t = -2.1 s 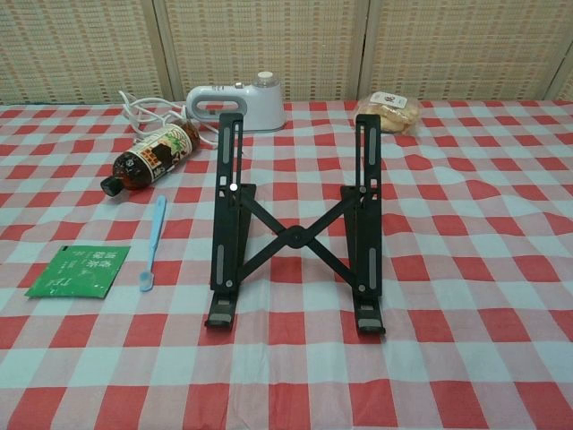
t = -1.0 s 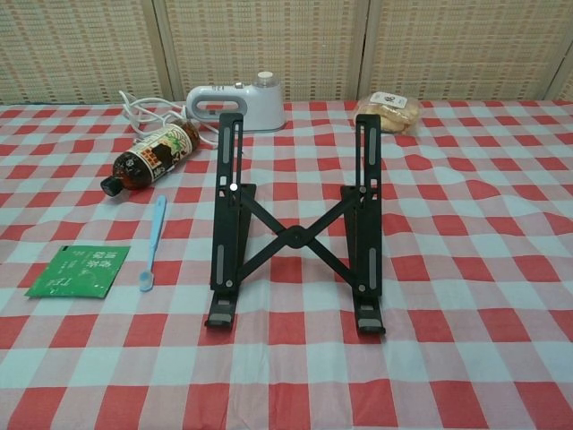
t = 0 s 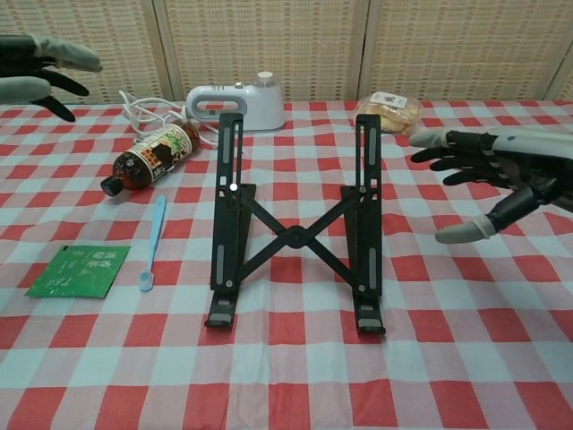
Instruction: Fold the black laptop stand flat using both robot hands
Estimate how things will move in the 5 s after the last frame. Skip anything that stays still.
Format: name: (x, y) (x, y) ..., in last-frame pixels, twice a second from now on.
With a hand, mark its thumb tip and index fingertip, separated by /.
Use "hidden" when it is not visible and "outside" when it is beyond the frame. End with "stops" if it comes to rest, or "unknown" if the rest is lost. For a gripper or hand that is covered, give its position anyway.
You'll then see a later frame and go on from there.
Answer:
black laptop stand: (296, 228) (271, 233) (244, 244) (244, 244) (239, 245) (222, 255) (207, 271) (202, 277) (203, 277) (207, 283) (209, 287)
left robot hand: (48, 88)/(100, 65) (104, 87)/(141, 76) (127, 97)/(160, 96) (170, 106)/(198, 122) (177, 92)/(209, 126) (115, 83)/(174, 128) (45, 101)/(136, 151) (28, 125)/(127, 171) (27, 126)/(124, 172) (28, 122)/(124, 168) (31, 146)/(127, 169)
right robot hand: (437, 236)/(411, 140) (373, 265)/(356, 168) (361, 262)/(345, 168) (357, 215)/(348, 137) (318, 190)/(313, 126) (324, 195)/(293, 120) (338, 244)/(278, 135) (307, 284)/(253, 165) (319, 339)/(263, 220) (321, 349)/(267, 236) (340, 329)/(281, 217)

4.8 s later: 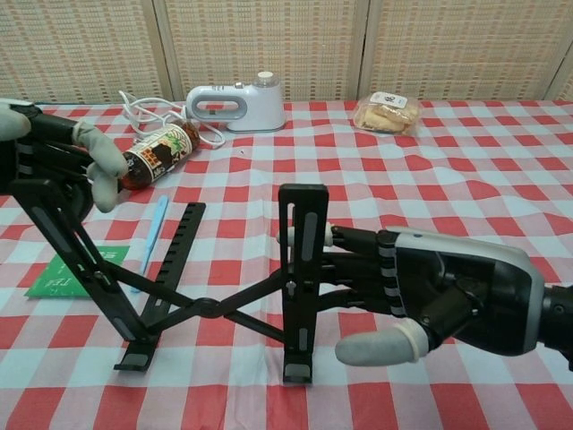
left robot hand: (29, 126)/(124, 172) (34, 175)/(133, 166) (27, 266)/(131, 211) (73, 306)/(149, 244) (110, 322)/(165, 261) (124, 320)/(173, 267) (120, 319)/(166, 266) (121, 320)/(165, 267) (118, 315)/(163, 266) (79, 296)/(139, 221) (29, 268)/(99, 176)
right robot hand: (337, 351)/(277, 236) (346, 297)/(288, 187) (354, 211)/(288, 107) (365, 209)/(299, 109) (369, 211)/(301, 111) (375, 213)/(305, 112) (374, 217)/(303, 115) (375, 221)/(303, 116) (379, 226)/(306, 117) (358, 276)/(293, 150) (295, 300)/(251, 172)

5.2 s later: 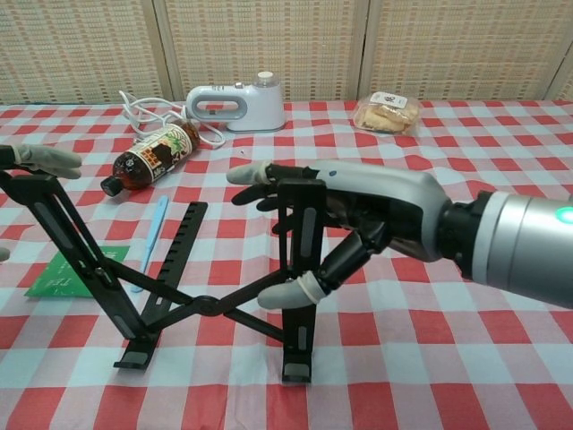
black laptop stand: (209, 286) (218, 262) (232, 279) (232, 280) (232, 280) (232, 280) (232, 281) (236, 281) (236, 281) (240, 282) (243, 284)
left robot hand: (8, 254)/(81, 162) (0, 229)/(64, 139) (38, 200)/(100, 126) (105, 205)/(170, 142) (145, 222)/(214, 165) (165, 235)/(236, 183) (171, 240)/(243, 189) (174, 242)/(249, 193) (173, 243)/(247, 192) (177, 245)/(250, 192) (183, 248)/(255, 193)
right robot hand: (260, 299)/(227, 176) (270, 208)/(269, 112) (314, 148)/(302, 23) (352, 198)/(283, 59) (366, 246)/(269, 123) (362, 267)/(263, 165) (362, 275)/(264, 183) (352, 289)/(259, 207) (331, 296)/(240, 219) (323, 294)/(232, 219) (319, 293)/(227, 217)

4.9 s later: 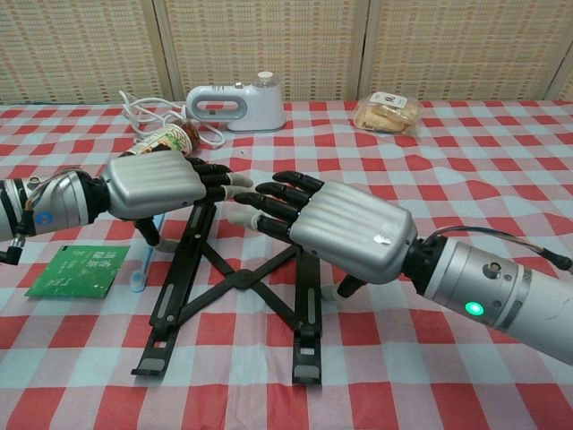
left robot hand: (182, 247)/(254, 193) (188, 251)/(260, 193) (191, 248)/(259, 185) (179, 237)/(245, 171) (115, 194)/(172, 119) (86, 192)/(140, 114) (78, 196)/(128, 117) (74, 197)/(124, 119) (72, 200)/(122, 122) (72, 203)/(123, 126) (73, 204)/(125, 127)
right robot hand: (321, 293)/(229, 218) (309, 295)/(217, 217) (298, 293)/(204, 213) (292, 292)/(193, 210) (312, 309)/(182, 254) (306, 301)/(181, 278) (304, 309)/(181, 294) (298, 309)/(176, 295) (288, 309)/(171, 296) (277, 304)/(207, 297) (271, 300)/(212, 288)

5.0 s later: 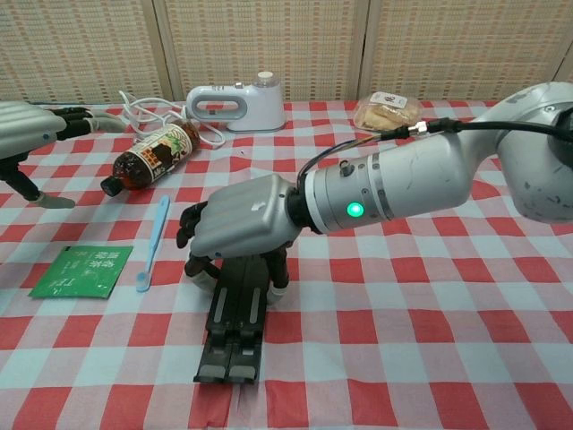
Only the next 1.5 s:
left robot hand: (73, 204)/(125, 127) (64, 193)/(109, 111) (31, 184)/(71, 99) outside
right robot hand: (271, 300)/(212, 288) (285, 275)/(165, 229) (415, 188)/(330, 104) (546, 150)/(482, 47)

